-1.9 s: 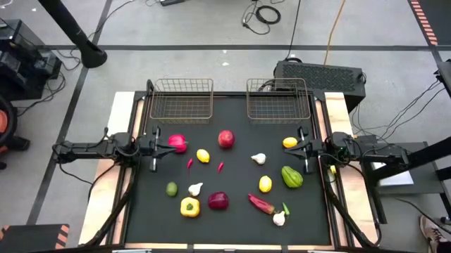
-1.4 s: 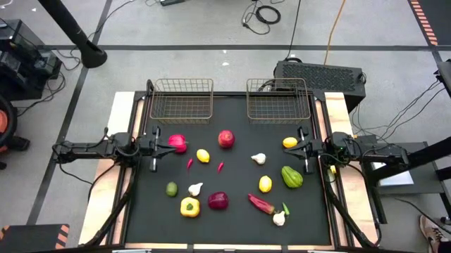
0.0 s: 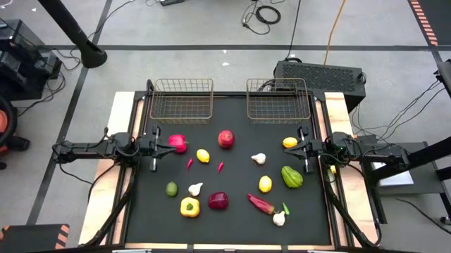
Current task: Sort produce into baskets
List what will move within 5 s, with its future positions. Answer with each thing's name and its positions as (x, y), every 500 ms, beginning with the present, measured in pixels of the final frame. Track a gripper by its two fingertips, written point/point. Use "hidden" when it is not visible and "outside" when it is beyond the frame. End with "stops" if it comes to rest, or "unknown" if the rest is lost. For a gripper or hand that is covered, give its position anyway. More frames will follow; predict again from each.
left gripper: (177, 148)/(177, 149) (177, 148)/(177, 149) (177, 148)/(177, 149) (177, 148)/(177, 149) (177, 148)/(177, 149) (177, 147)/(177, 149) (177, 146)/(177, 148) (177, 145)/(177, 147) (173, 136)/(173, 137) (163, 113)/(163, 115) (161, 103)/(161, 105)

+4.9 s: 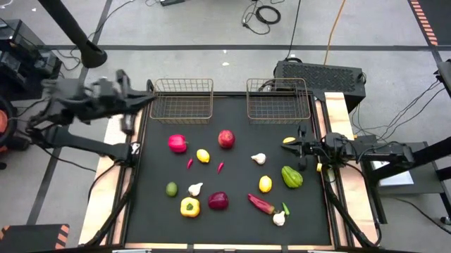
left gripper: (156, 96)/(156, 98) (184, 132)/(184, 134) (199, 141)/(199, 142) (200, 142)/(200, 143) (197, 147)/(198, 151) (194, 154)/(197, 161) (190, 161)/(197, 171) (188, 161)/(197, 170) (186, 162)/(196, 168) (187, 163)/(195, 167) (190, 162)/(194, 165)
right gripper: (280, 145)/(280, 146) (280, 145)/(280, 146) (284, 133)/(284, 134) (278, 132)/(278, 134) (267, 142)/(267, 146) (259, 151)/(259, 158) (250, 161)/(250, 169) stops

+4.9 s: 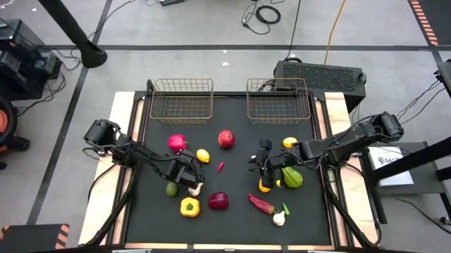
small red chili pepper: hidden (203, 155) (208, 153) (208, 137) (202, 111) (199, 98) (201, 104) (203, 115) stops
left gripper: (189, 164)/(192, 167) (197, 157)/(199, 161) (206, 152)/(207, 156) (206, 136)/(207, 140) (199, 112)/(202, 115) (196, 98)/(199, 101) (199, 101)/(201, 105) (201, 95)/(203, 106) (200, 120)/(204, 133) (199, 133)/(203, 146) (198, 139)/(202, 154)
right gripper: (248, 162)/(248, 170) (248, 162)/(248, 170) (246, 162)/(246, 169) (246, 162)/(246, 170) (246, 162)/(246, 170) (247, 162)/(247, 171) (247, 162)/(247, 171) (247, 162)/(247, 171) (247, 165)/(248, 172) (239, 164)/(242, 172) (228, 163)/(232, 172)

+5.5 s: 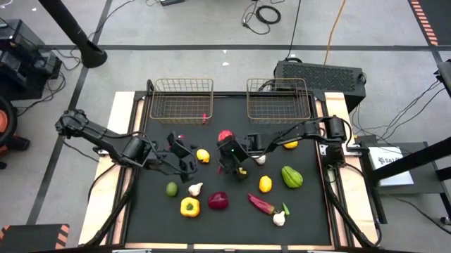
small red chili pepper: (221, 167) (221, 168) (221, 169) (226, 165) (231, 160) (230, 159) (228, 158) (227, 157) (226, 156) (225, 154) (224, 152)
left gripper: (197, 146)/(200, 162) (196, 147)/(199, 163) (196, 148)/(198, 164) (197, 148)/(199, 164) (197, 148)/(200, 163) (212, 151)/(216, 167) (220, 151)/(224, 168) (222, 150)/(225, 163) (222, 151)/(224, 160) (222, 150)/(224, 158) (221, 150)/(224, 157)
right gripper: (218, 162)/(223, 171) (218, 164)/(224, 170) (220, 166)/(224, 169) (226, 162)/(229, 166) (233, 157)/(234, 161) (232, 156)/(233, 160) (230, 156)/(232, 159) (229, 155)/(231, 159) (229, 154)/(230, 157) (228, 152)/(229, 156) (227, 150)/(228, 155)

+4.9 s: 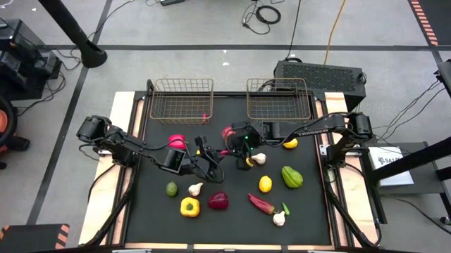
small red chili pepper: (224, 153) (224, 152) (223, 152) (223, 152) (223, 152) (223, 151) (224, 152) (223, 160) (226, 155) (216, 123) (199, 89)
left gripper: (221, 150)/(224, 157) (221, 150)/(224, 156) (221, 150)/(223, 155) (219, 150)/(221, 155) (220, 150)/(222, 155) (220, 150)/(222, 155) (220, 150)/(222, 155) (220, 157)/(221, 162) (223, 153)/(224, 157) (212, 123)/(215, 126) (195, 89)/(198, 91)
right gripper: (227, 150)/(228, 155) (226, 150)/(227, 154) (226, 150)/(227, 154) (226, 150)/(227, 154) (226, 149)/(227, 154) (225, 147)/(226, 157) (229, 142)/(230, 156) (259, 124)/(256, 145) (261, 129)/(259, 148) stops

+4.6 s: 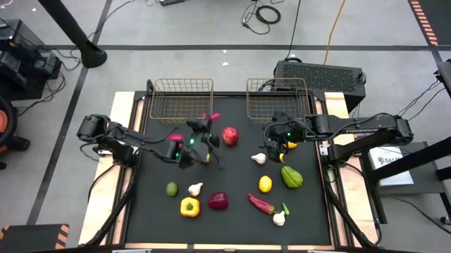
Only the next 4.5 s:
small red chili pepper: (214, 117) (199, 89) hidden hidden (195, 110) stops
left gripper: (210, 117)/(213, 119) (194, 91)/(198, 94) (191, 100)/(198, 105) (188, 100)/(200, 107) (190, 113)/(200, 123) (193, 120)/(200, 130) stops
right gripper: (261, 129)/(259, 148) (262, 130)/(260, 149) (264, 131)/(261, 150) (264, 131)/(261, 150) (264, 143)/(264, 160) (262, 151)/(264, 168) (257, 152)/(260, 167) (255, 153)/(259, 165) stops

